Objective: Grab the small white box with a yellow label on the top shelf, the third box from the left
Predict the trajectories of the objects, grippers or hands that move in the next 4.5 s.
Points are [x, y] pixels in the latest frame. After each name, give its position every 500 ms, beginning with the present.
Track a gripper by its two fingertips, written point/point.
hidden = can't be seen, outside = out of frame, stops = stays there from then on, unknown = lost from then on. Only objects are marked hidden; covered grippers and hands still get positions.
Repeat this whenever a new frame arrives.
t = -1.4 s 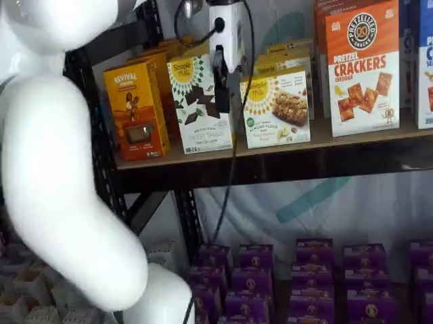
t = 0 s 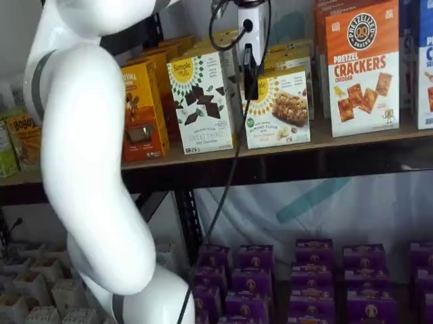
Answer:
small white and yellow almond flour bar box: [276, 108] [276, 108] [276, 108] [276, 108] [275, 108] [272, 109] [269, 109] [245, 124] [225, 139] [216, 148]
gripper: [252, 98]/[258, 75] [258, 103]/[263, 86] [260, 103]/[265, 87] [261, 101]/[265, 89] [261, 100]/[264, 91] [261, 100]/[263, 91] [255, 98]/[257, 91] [234, 107]/[238, 99] [205, 129]/[211, 121] [198, 139]/[203, 132]

